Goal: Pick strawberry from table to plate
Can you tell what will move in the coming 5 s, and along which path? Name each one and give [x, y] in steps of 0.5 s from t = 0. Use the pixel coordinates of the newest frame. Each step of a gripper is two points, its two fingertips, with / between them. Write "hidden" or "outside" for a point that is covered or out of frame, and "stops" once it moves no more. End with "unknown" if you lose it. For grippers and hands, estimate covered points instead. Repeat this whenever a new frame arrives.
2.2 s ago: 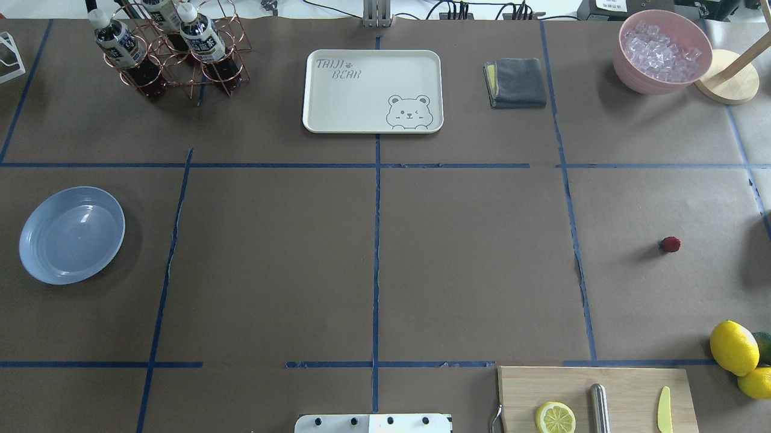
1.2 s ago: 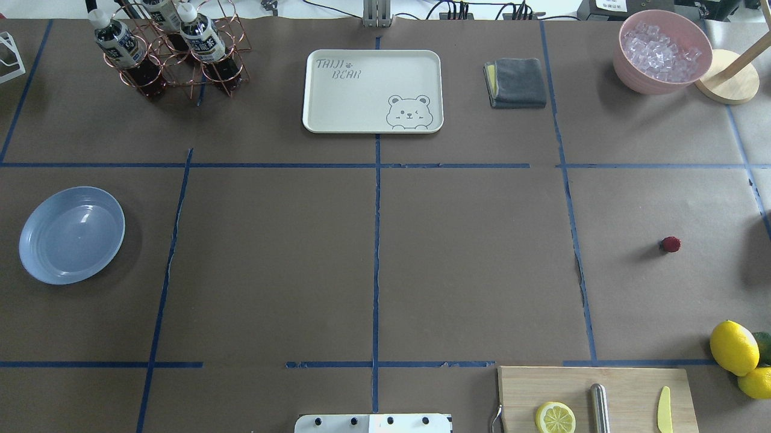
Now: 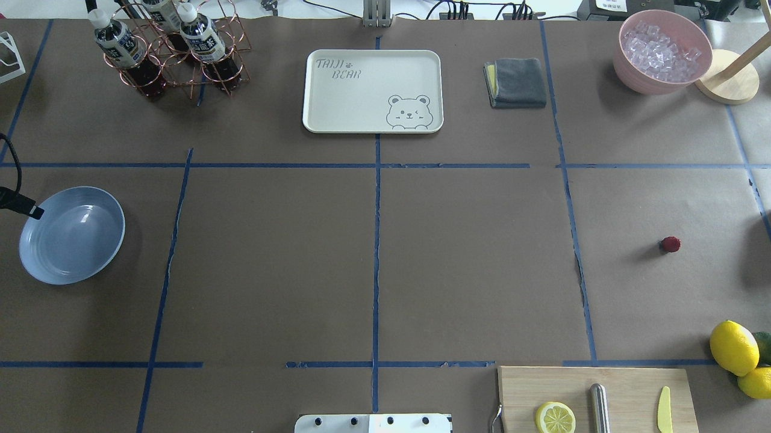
blue plate: [72, 235] [72, 235] [89, 232] [189, 228] [316, 230] [400, 258] [384, 253] [378, 254] stops
robot's left gripper: [6, 204]/[40, 215] [21, 213]/[49, 222] [46, 217]/[50, 218] [110, 201]/[112, 201] [286, 244]/[288, 244] [346, 267]/[348, 266] [334, 261]/[336, 261] [329, 261]/[335, 259] [318, 261]/[353, 250] [319, 254]/[359, 241] [320, 253]/[360, 240]
robot's right gripper: outside outside outside outside outside outside outside outside [725, 240]/[767, 233] [651, 239]/[691, 238] [646, 243]/[682, 242]

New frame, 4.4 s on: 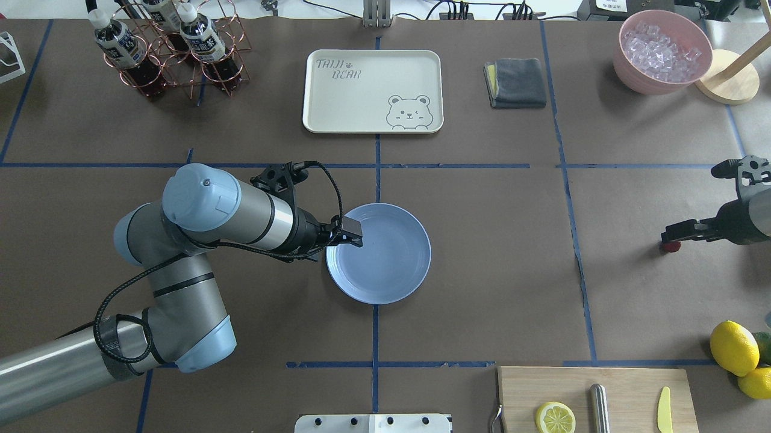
red strawberry: [670, 244] [670, 244] [670, 244] [639, 233] [520, 215] hidden hidden hidden hidden hidden [381, 243]
robot's left gripper: [319, 255]/[358, 242] [320, 253]/[360, 241] [321, 253]/[361, 240] [319, 252]/[359, 239] [294, 255]/[334, 243] [259, 240]/[298, 225] [252, 236]/[291, 221] [253, 236]/[292, 221] [253, 236]/[292, 221] [241, 235]/[281, 223] [164, 216]/[203, 224]
robot's right gripper: [660, 240]/[700, 239] [645, 242]/[681, 241] [657, 249]/[674, 249] [623, 233]/[637, 236] [504, 214]/[518, 220] [407, 220]/[420, 229] [371, 231]/[384, 240] [370, 240]/[383, 249] [363, 238]/[390, 256] [395, 228]/[433, 255] [538, 230]/[584, 246]

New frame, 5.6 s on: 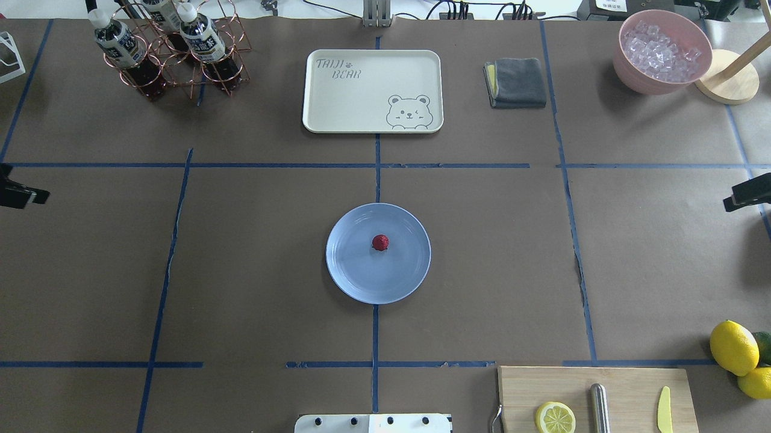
robot's left gripper: [12, 172]/[47, 197] outside outside outside outside outside outside outside outside stops
robot's right gripper: [721, 209]/[768, 210] outside outside outside outside outside stops

